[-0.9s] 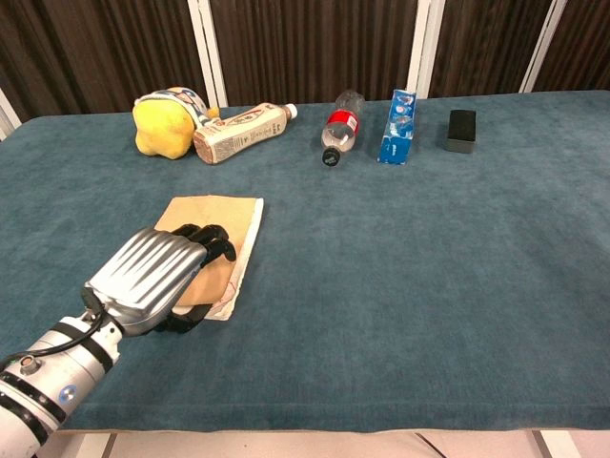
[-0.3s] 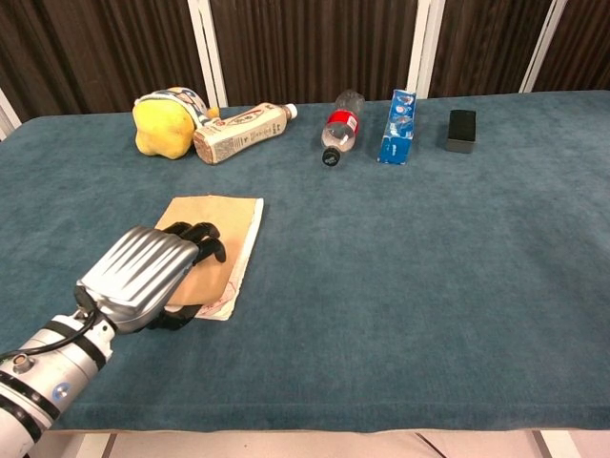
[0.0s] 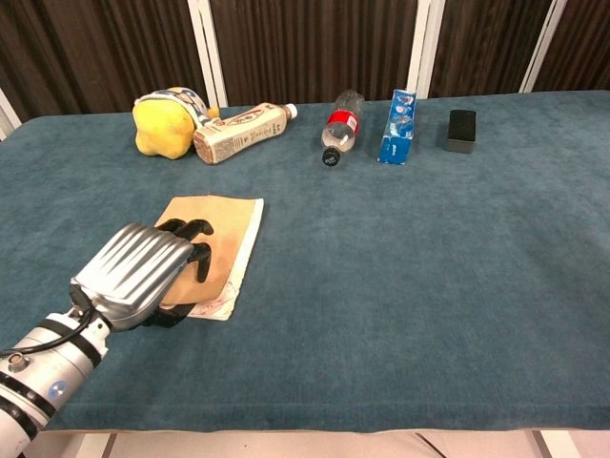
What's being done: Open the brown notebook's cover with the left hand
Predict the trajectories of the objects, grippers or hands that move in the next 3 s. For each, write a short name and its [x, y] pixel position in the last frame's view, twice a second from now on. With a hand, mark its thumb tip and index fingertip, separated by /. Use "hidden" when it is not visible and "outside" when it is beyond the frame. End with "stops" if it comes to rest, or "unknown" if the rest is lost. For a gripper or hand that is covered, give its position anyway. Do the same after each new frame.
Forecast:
brown spiral notebook: [196, 256] [194, 253] [184, 244] [168, 232] [160, 227] [156, 231] [153, 235]
silver and black left robot hand: [193, 301]/[201, 281] [184, 273]/[189, 266] [158, 226]/[162, 213] [105, 209]/[110, 195] [82, 218]/[88, 197] [58, 207]/[64, 152] [42, 196]/[48, 117]

